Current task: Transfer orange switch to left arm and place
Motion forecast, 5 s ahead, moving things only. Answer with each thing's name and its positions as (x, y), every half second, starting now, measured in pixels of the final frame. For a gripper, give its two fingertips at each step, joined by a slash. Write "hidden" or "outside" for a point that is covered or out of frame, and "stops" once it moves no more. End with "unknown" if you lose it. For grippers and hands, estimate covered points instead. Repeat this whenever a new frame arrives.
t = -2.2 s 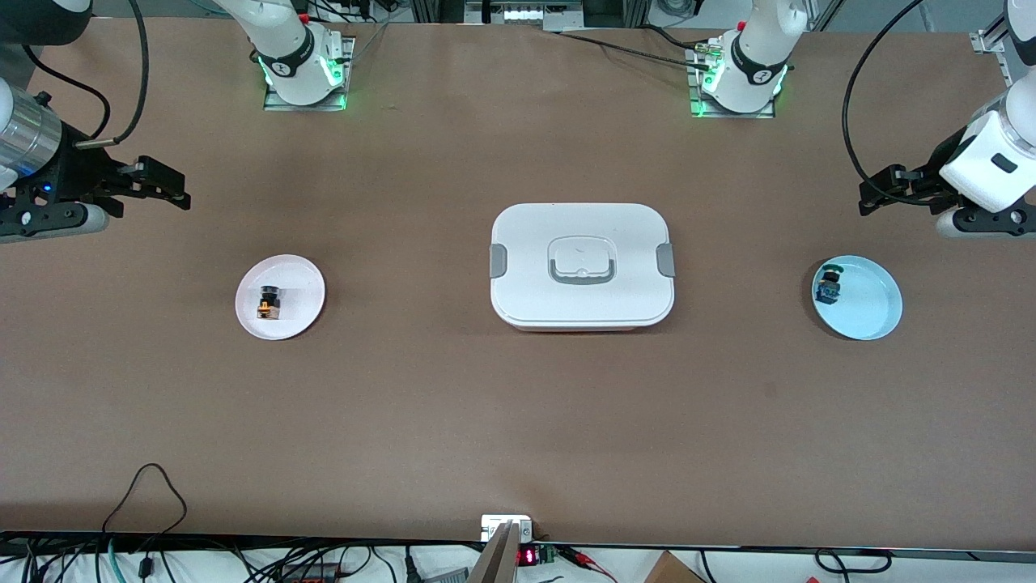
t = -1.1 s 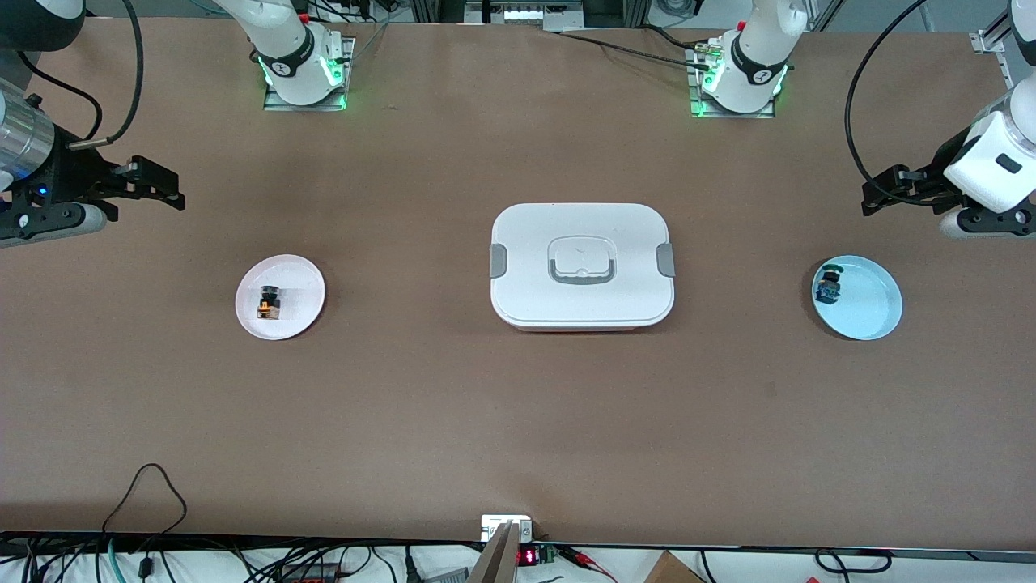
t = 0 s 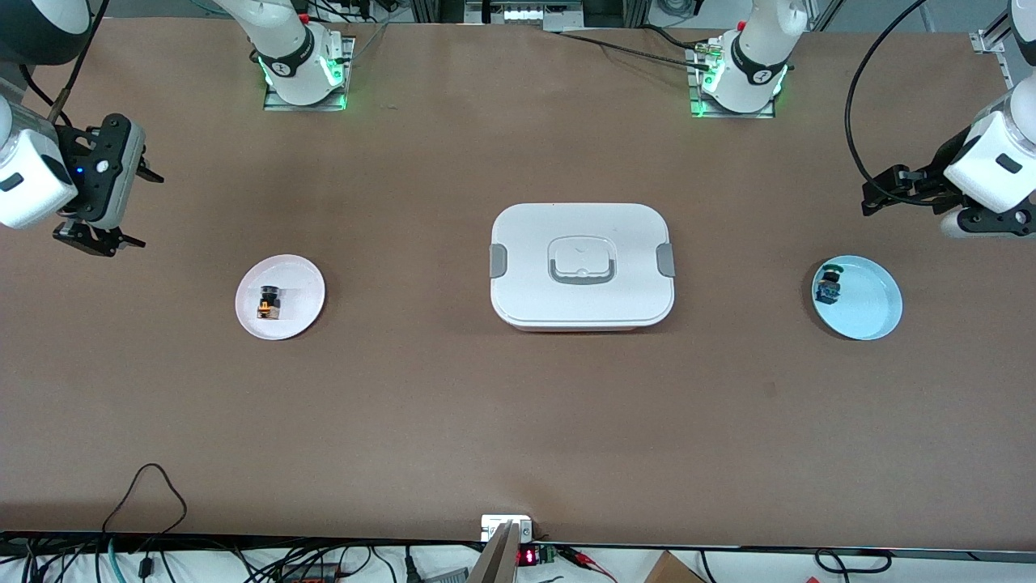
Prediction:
orange and black switch: (269, 301) (269, 301) (269, 301) (269, 301) (269, 301) (269, 301) (269, 301) (257, 292) (242, 280) (225, 266) (195, 240)
robot's right gripper: (137, 242)/(155, 183) (145, 245)/(149, 186) (181, 278)/(179, 224) (242, 310)/(241, 266) (252, 318)/(249, 276) (256, 320)/(253, 279) (262, 325)/(260, 285) (266, 327)/(264, 289) (260, 320)/(258, 289) (218, 281)/(214, 245) (174, 248)/(169, 206)

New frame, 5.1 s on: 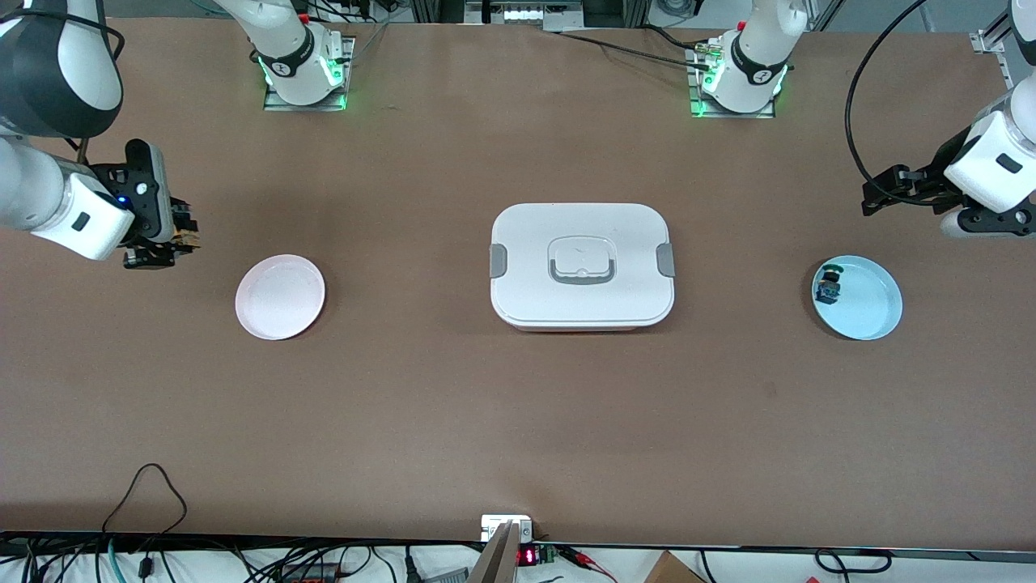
orange and black switch: (186, 232) (286, 247) (364, 258) (413, 250) (522, 236) (605, 214) (610, 222) stops
robot's left gripper: (867, 209)/(932, 208) (867, 209)/(932, 208) (867, 209)/(932, 208) (844, 198)/(905, 199) (750, 173)/(785, 183) (713, 149)/(722, 178) (668, 200)/(667, 227) (639, 219)/(632, 232) (607, 208)/(603, 218) stops
robot's right gripper: (187, 250)/(181, 208) (296, 269)/(291, 228) (378, 278)/(372, 234) (405, 267)/(399, 221) (546, 256)/(547, 207) (611, 235)/(616, 186) (613, 243)/(618, 195) (614, 242)/(620, 194) (614, 242)/(619, 195) (614, 243)/(620, 195) (606, 253)/(614, 193)

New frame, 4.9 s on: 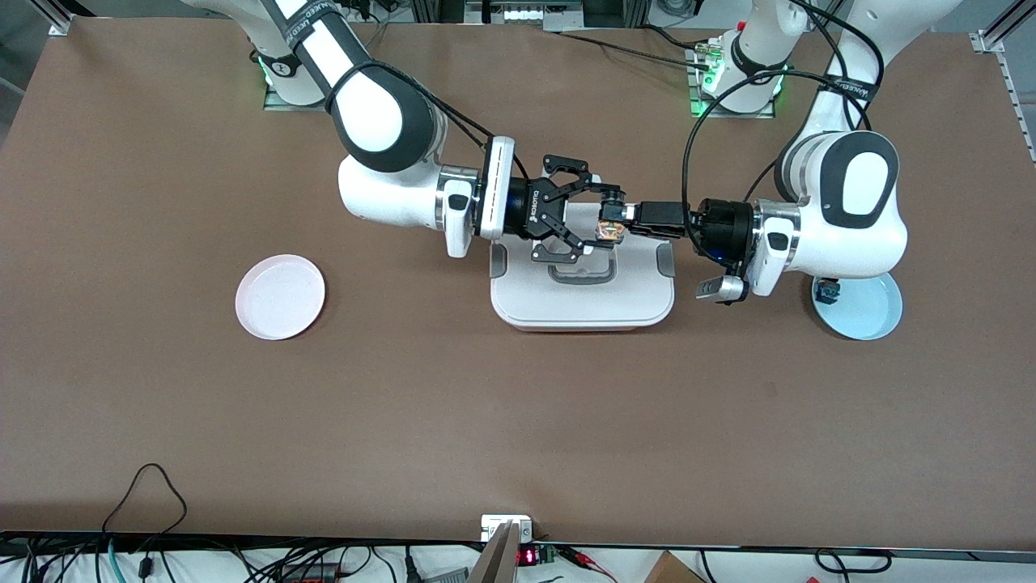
orange and black switch: (610, 222) (625, 226) (688, 233) (759, 240) hidden hidden (874, 293) (866, 301) stops
robot's left gripper: (603, 212)/(602, 216) (612, 216)/(612, 221) (665, 225)/(673, 234) (738, 237)/(749, 250) (840, 243)/(851, 258) (898, 265)/(903, 282) (885, 279)/(888, 295) (870, 292)/(873, 307) (868, 289)/(871, 313) (886, 271)/(889, 314) (913, 239)/(930, 284)
robot's right gripper: (614, 244)/(619, 194) (589, 263)/(597, 199) (488, 276)/(483, 210) (353, 254)/(336, 194) (321, 247)/(301, 190) (243, 236)/(228, 176) (165, 215)/(171, 159) (114, 203)/(153, 163) (103, 197)/(153, 163) (94, 211)/(153, 187) (66, 205)/(133, 194)

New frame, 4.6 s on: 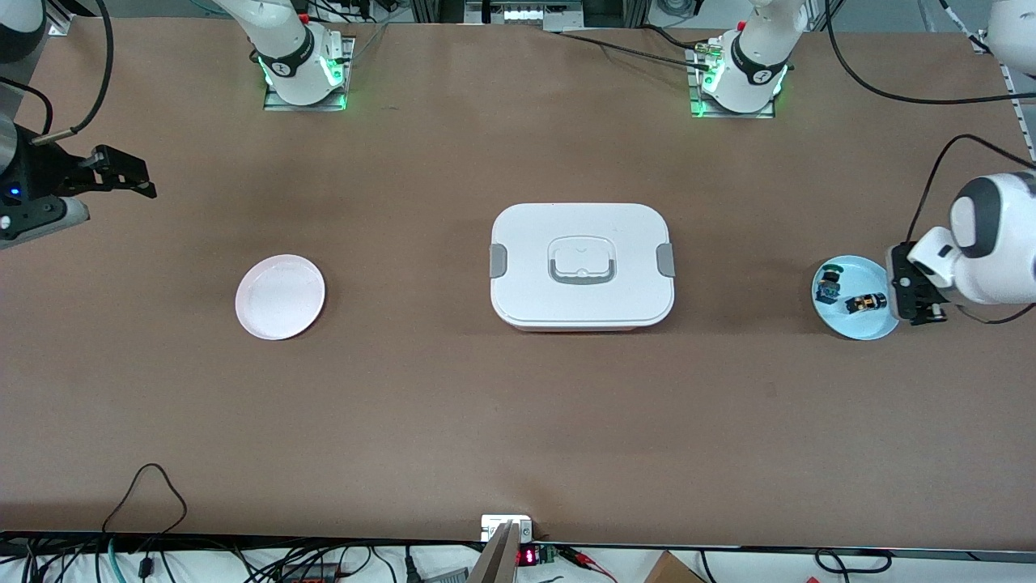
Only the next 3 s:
robot's left gripper: (896, 262)/(901, 306) (911, 229)/(935, 273) (897, 212)/(943, 246) (889, 218)/(959, 225) (881, 215)/(950, 219) (875, 212)/(943, 214) (875, 214)/(941, 212)
robot's right gripper: (89, 212)/(150, 192) (68, 211)/(135, 201) (75, 225)/(141, 216) (86, 226)/(152, 215) stops

